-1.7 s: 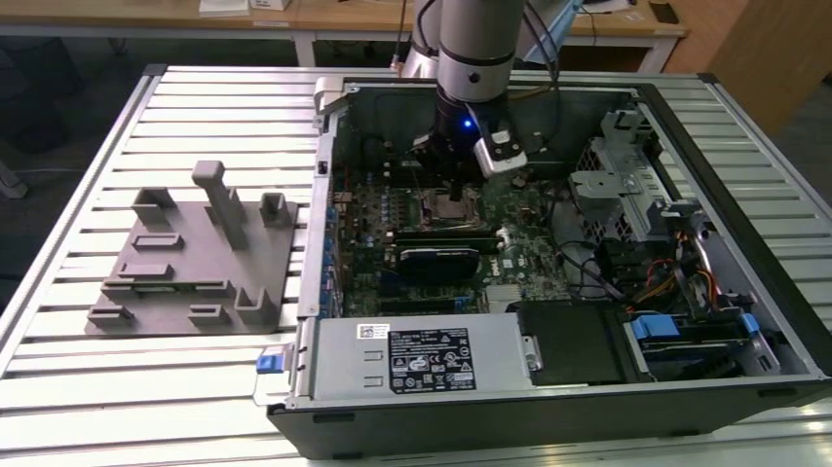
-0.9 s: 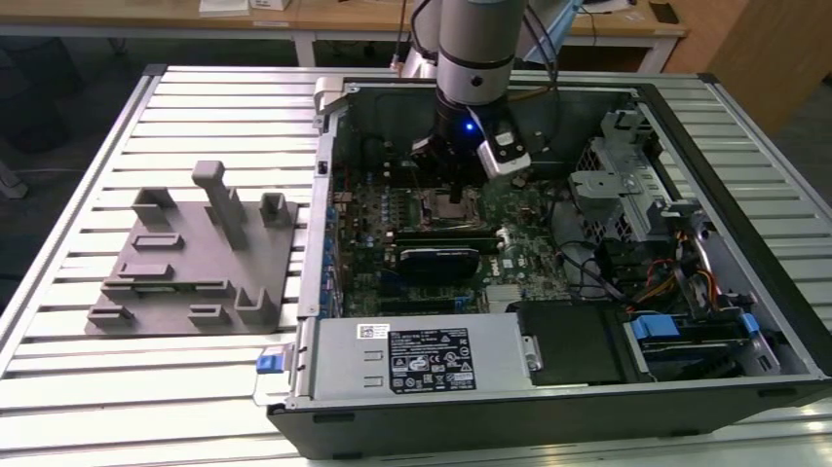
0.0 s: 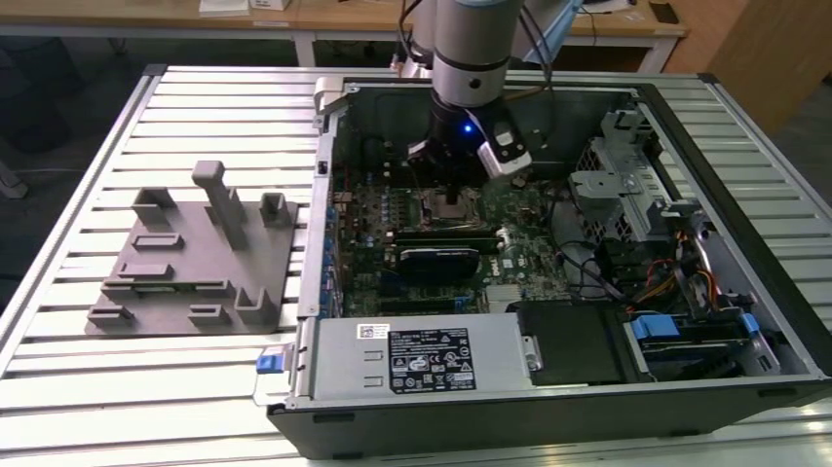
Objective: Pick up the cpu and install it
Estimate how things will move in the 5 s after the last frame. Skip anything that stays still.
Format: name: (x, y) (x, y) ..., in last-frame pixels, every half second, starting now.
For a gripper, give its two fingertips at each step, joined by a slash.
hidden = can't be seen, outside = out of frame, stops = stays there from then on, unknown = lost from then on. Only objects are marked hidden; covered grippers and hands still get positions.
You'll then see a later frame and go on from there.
gripper: (449, 206)/(448, 206) (445, 207)/(444, 207) (442, 208)/(441, 208) (435, 209)/(435, 209) (433, 211)/(432, 211) stops

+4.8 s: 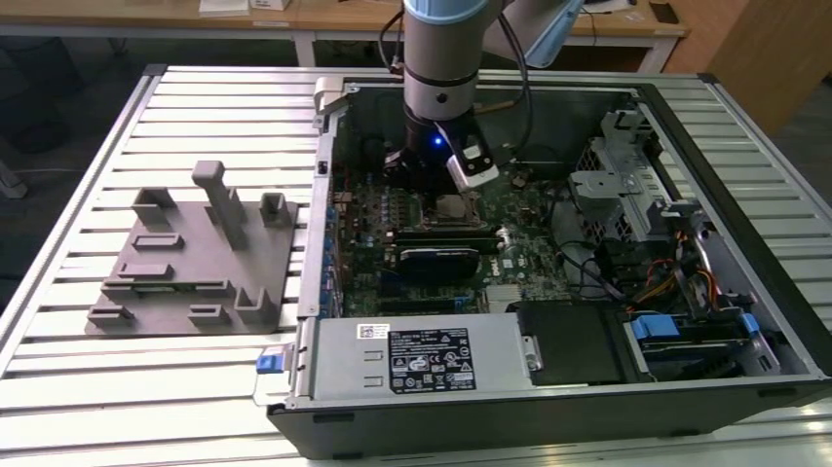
gripper: (428, 214)/(428, 214) (428, 213)/(428, 213) (429, 210)/(428, 210) (429, 204)/(429, 204) (430, 202)/(429, 202) (435, 201)/(435, 201) (444, 201)/(443, 201) (449, 200)/(449, 200) (450, 199)/(449, 199) stops

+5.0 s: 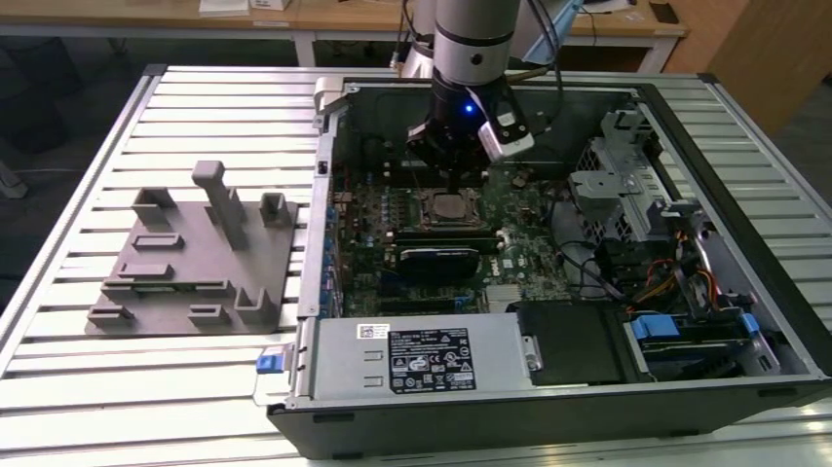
gripper: (451, 194)/(450, 194) (451, 193)/(450, 193) (450, 193)/(450, 193) (444, 194)/(444, 194) (431, 194)/(431, 194) (418, 195)/(418, 195) (410, 194)/(409, 194) (404, 189)/(403, 189) (399, 183)/(398, 183) (397, 176)/(397, 176) (396, 169)/(396, 169)

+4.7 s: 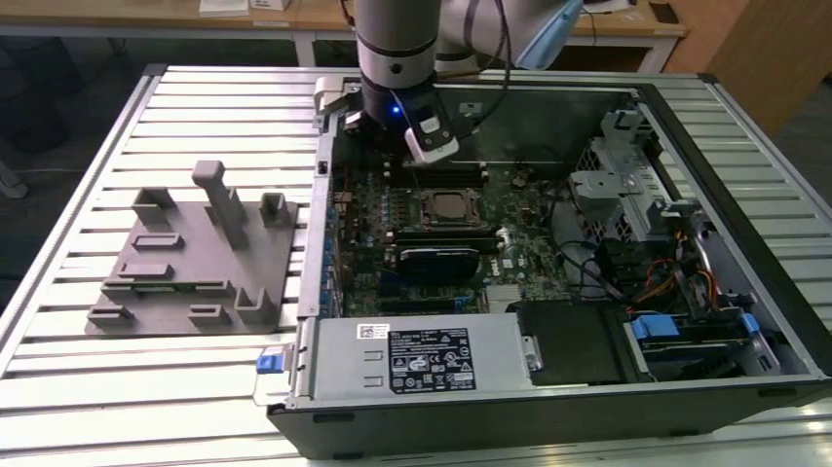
metal CPU socket lever: (415, 175) (415, 175) (415, 175) (417, 175) (424, 174) (436, 178) (443, 180) stops
gripper: (397, 173)/(396, 173) (396, 166)/(396, 166) (396, 166)/(396, 166) (404, 166)/(403, 166) (417, 166)/(416, 166) (425, 167)/(424, 167) (426, 167)/(425, 167) (428, 167)/(427, 167) (432, 168)/(432, 168) (436, 170)/(436, 170) (439, 172)/(438, 172)

